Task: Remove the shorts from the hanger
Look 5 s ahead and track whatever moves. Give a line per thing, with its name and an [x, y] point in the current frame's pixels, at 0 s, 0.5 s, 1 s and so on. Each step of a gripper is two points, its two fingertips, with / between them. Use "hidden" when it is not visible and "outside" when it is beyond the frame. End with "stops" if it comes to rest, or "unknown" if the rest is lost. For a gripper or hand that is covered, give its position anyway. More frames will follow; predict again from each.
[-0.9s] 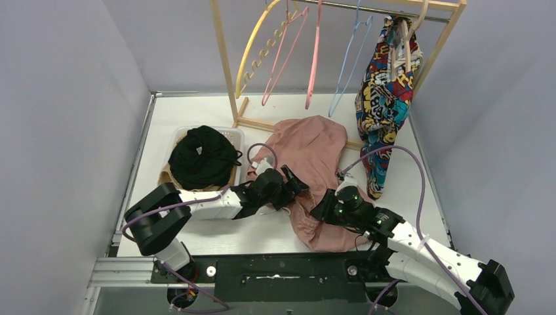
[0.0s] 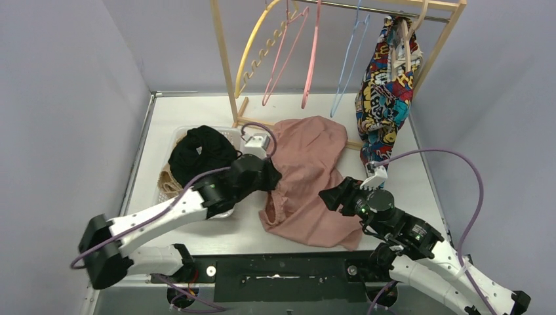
pink shorts: [308, 184] [289, 180] [291, 178] [293, 177] [285, 179] [254, 170] [223, 160] [196, 155] [206, 163] [213, 164] [213, 164]
robot's left gripper: [279, 174]/[279, 174] [279, 185]/[279, 185] [279, 183]/[296, 193] [287, 180]/[305, 187] [280, 188]/[281, 189] [232, 142]/[233, 142] [180, 116]/[181, 116] [169, 124]/[170, 124] [207, 162]/[208, 162] [214, 159]/[217, 158] [198, 156]/[211, 152]
robot's right gripper: [321, 192]/[332, 194] [324, 190]/[337, 194] [328, 191]/[341, 195] [327, 192]/[340, 197] [335, 192]/[347, 199] [336, 193]/[348, 199] [332, 192]/[344, 198] [328, 193]/[341, 198] [329, 193]/[341, 198] [330, 188]/[343, 193] [332, 184]/[345, 188]

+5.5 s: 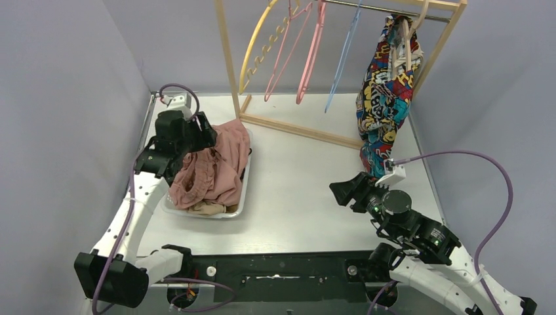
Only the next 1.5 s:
robot's left gripper: [201, 136]/[215, 133] [214, 167]/[225, 163] [192, 141]/[213, 135] [160, 129]/[185, 121]
robot's right gripper: [331, 184]/[345, 187] [328, 182]/[342, 182] [324, 168]/[347, 165] [335, 132]/[367, 132]

